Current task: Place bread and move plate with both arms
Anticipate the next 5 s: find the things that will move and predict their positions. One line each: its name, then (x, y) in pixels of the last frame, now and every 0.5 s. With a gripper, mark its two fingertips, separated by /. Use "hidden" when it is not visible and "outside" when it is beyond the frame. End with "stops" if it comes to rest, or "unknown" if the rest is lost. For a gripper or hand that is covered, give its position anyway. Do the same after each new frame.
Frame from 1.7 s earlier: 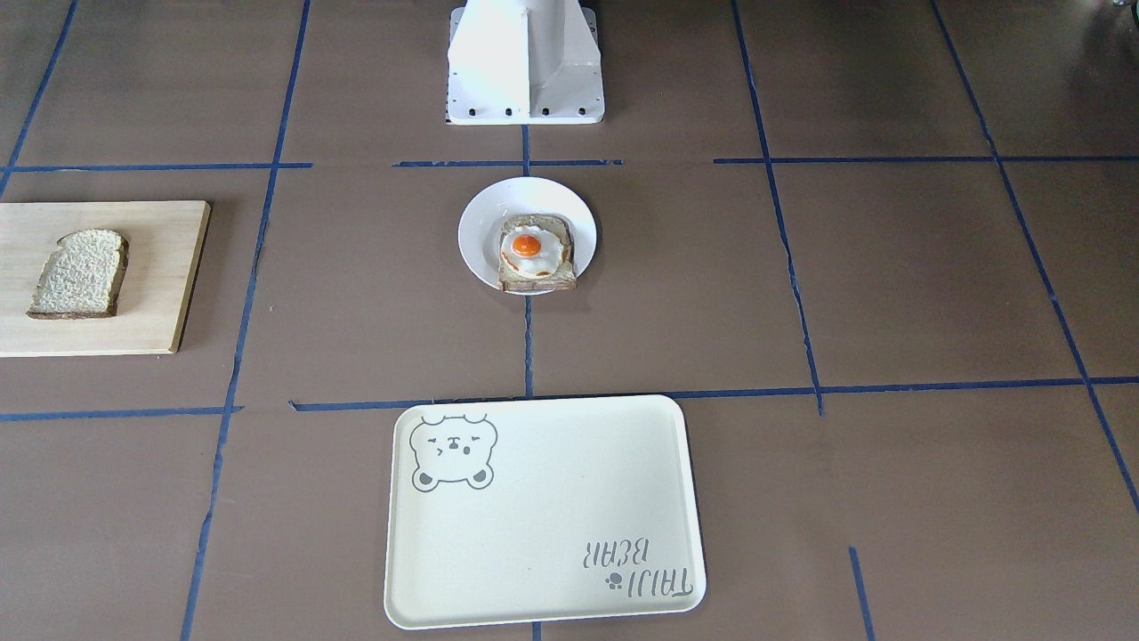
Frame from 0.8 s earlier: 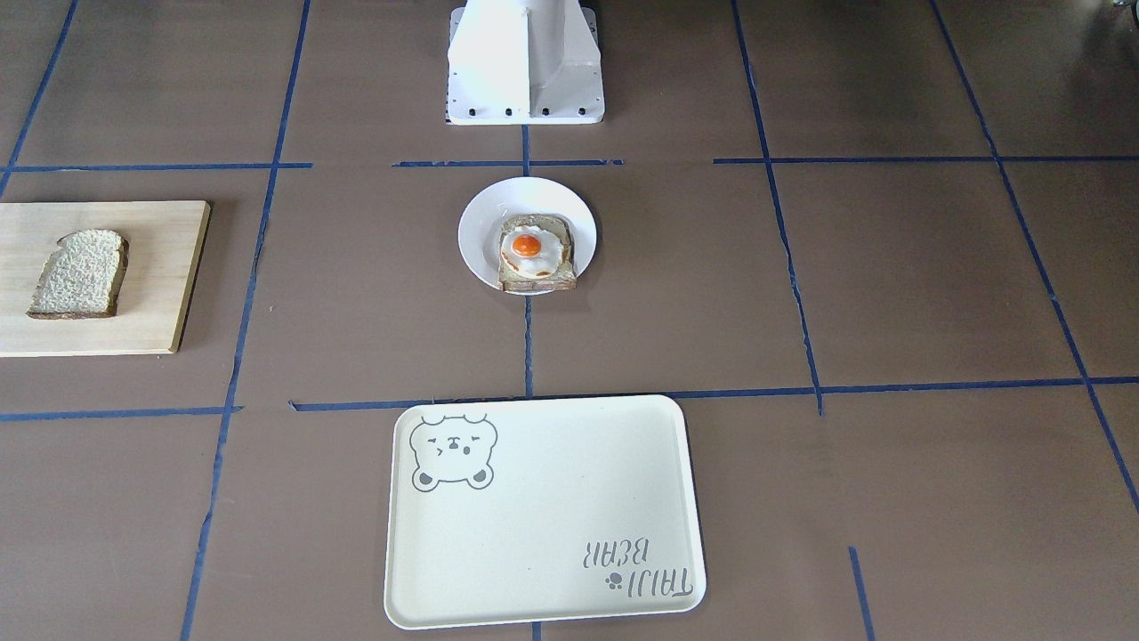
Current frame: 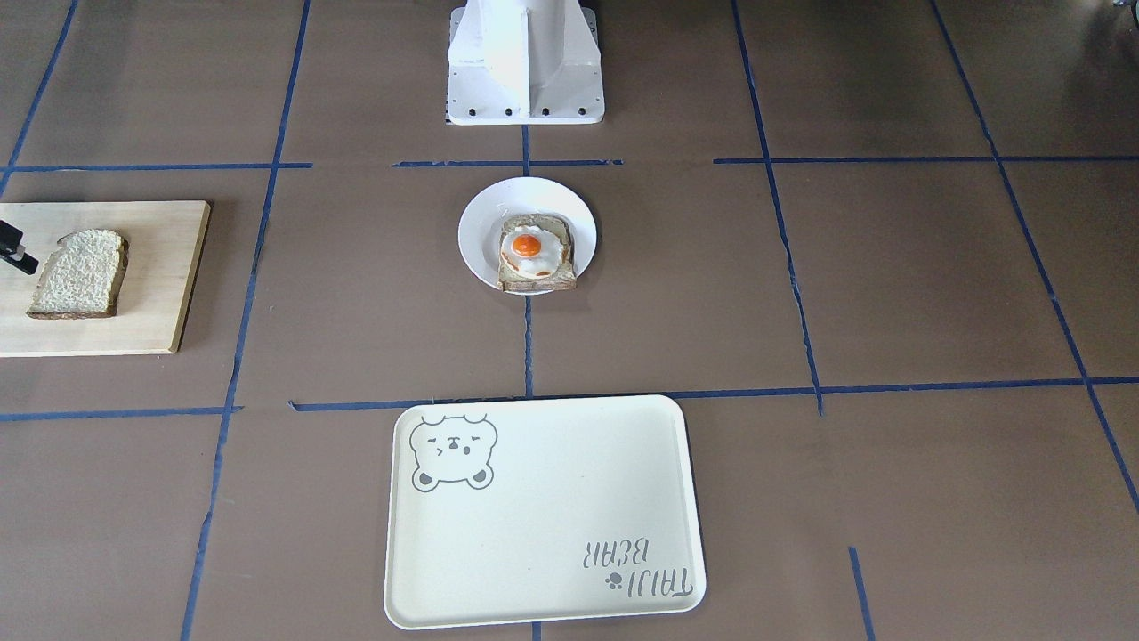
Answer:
plain bread slice: (80, 274) (80, 274) (83, 274) (89, 273) (94, 273) (114, 272) (148, 272) (181, 272) (254, 265) (370, 251) (486, 236)
robot's right gripper: (36, 271)/outside (72, 267)/(22, 279) (84, 257)/(40, 269) (85, 261)/(56, 269) (76, 265)/(69, 267) (74, 265)/(73, 265) (81, 254)/(80, 254) (106, 243)/(104, 244) (239, 259)/(238, 260) (421, 241)/(420, 242) (507, 215)/(506, 216)

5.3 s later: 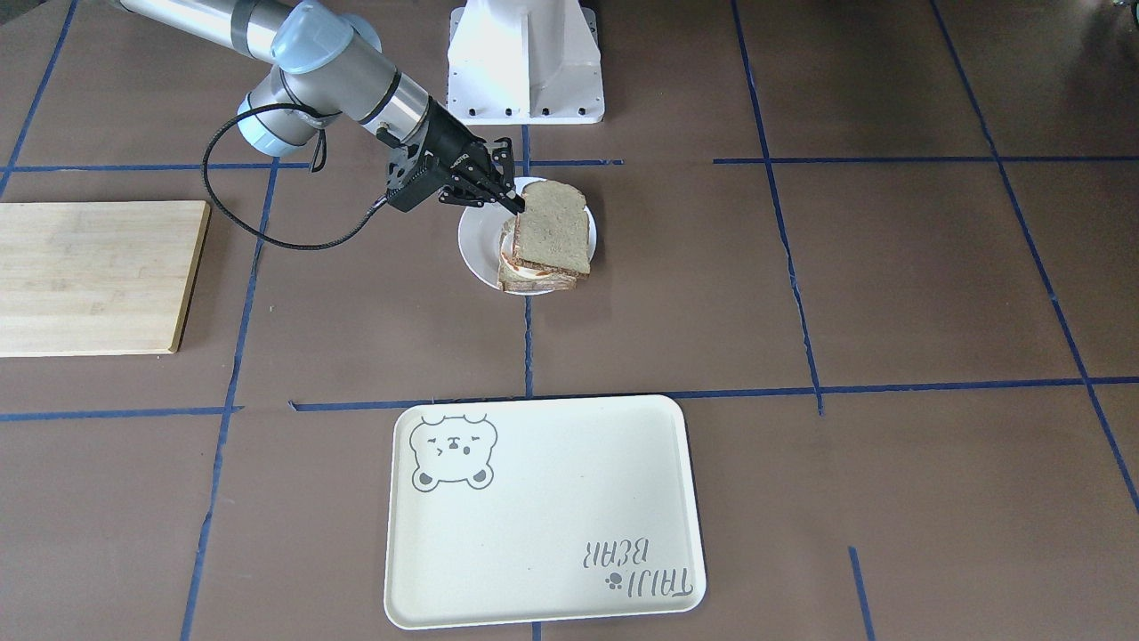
plain bread slice: (552, 228) (543, 237) (535, 243) stops
robot's left gripper: outside outside outside outside outside outside outside outside outside/(1105, 253) (1021, 282)/(962, 264) (861, 266)/(814, 250)
robot's right gripper: (522, 210)/(521, 210) (515, 221)/(514, 221) (503, 226)/(502, 227) (503, 226)/(500, 228) (500, 230)/(453, 248) (402, 277)/(337, 291) (189, 296)/(110, 319) outside outside outside outside

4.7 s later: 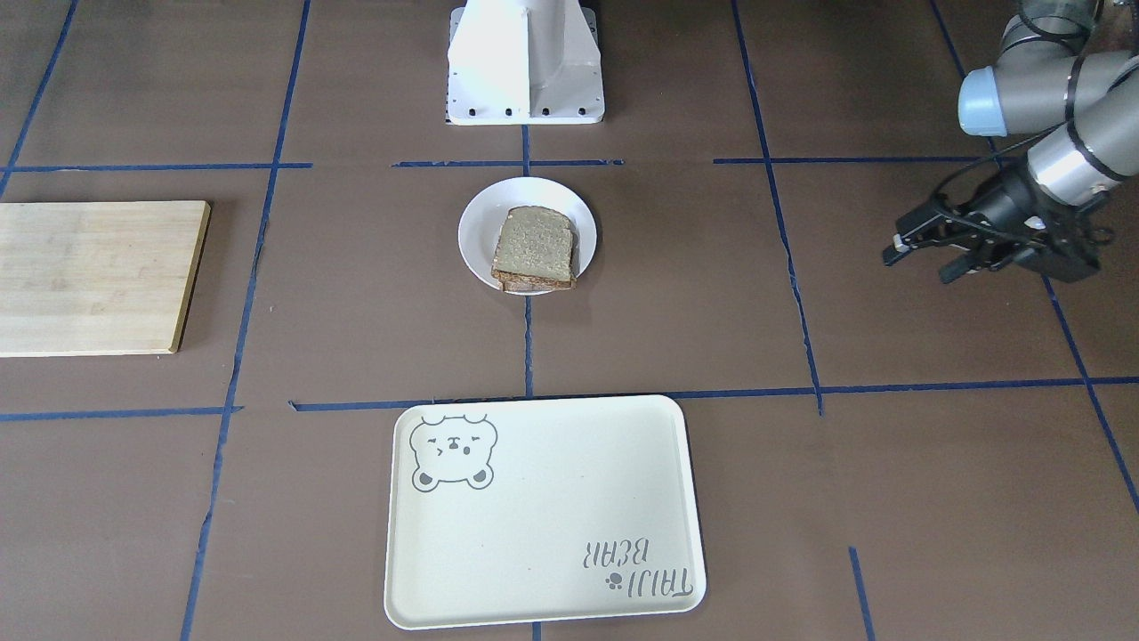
plain bread slice: (534, 246) (534, 246) (534, 246) (534, 246) (534, 246) (533, 246) (532, 246) (530, 247) (522, 236) (522, 248) (543, 316)
white round plate: (527, 235) (527, 235) (527, 235) (527, 235) (527, 235) (527, 235) (526, 235) (523, 234) (518, 225) (517, 241) (529, 312)
bread slice with fried egg: (536, 253) (536, 253) (536, 253) (536, 253) (536, 253) (536, 253) (535, 253) (532, 255) (526, 247) (527, 263) (545, 335)
robot's left gripper: (942, 277)/(889, 260) (809, 257)/(764, 238) (713, 239)/(673, 218) (626, 230)/(591, 210) (603, 233)/(572, 214) (592, 236)/(567, 222) (584, 238)/(568, 229) (577, 234)/(573, 232) (574, 229)/(572, 228) (567, 208)/(566, 207) (576, 227)/(575, 226)

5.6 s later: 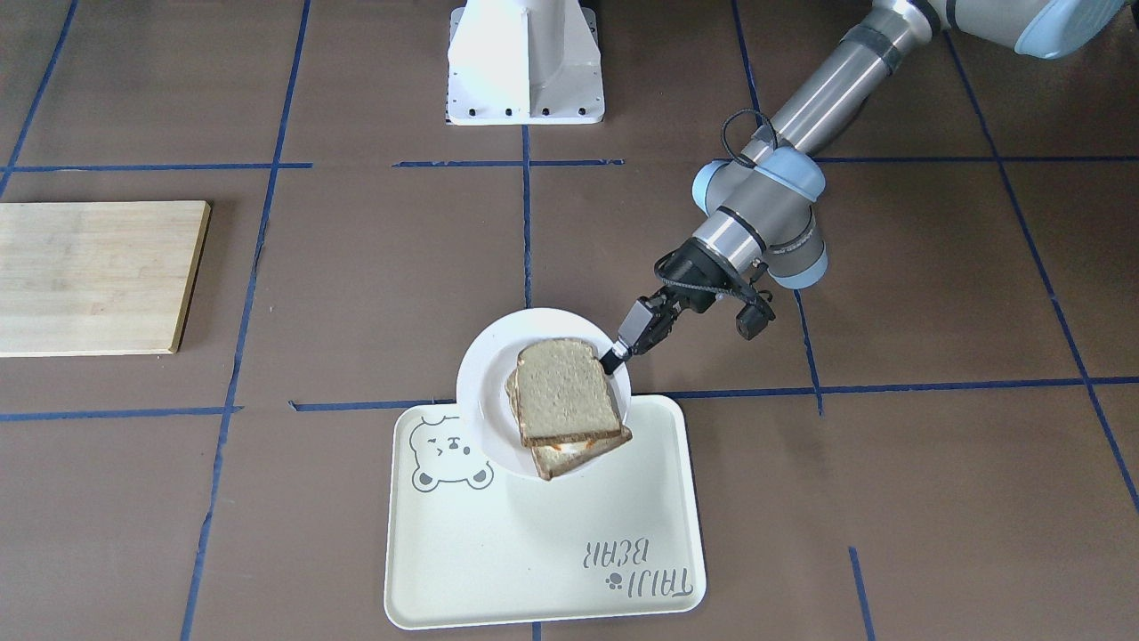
plain bread slice: (566, 392) (557, 434) (547, 477) (542, 497) stops
white round plate: (543, 392) (540, 432) (537, 473) (536, 493) stops
bread slice with fried egg: (566, 417) (560, 459) (555, 502) (552, 523) stops
robot's left gripper: (605, 364)/(604, 364) (616, 457)/(615, 457) (595, 469)/(594, 469) (585, 460)/(580, 462) (630, 451)/(608, 461) (708, 420)/(668, 428) (846, 369)/(783, 364) (1010, 281)/(935, 264) outside/(1087, 202) outside/(1130, 168) outside

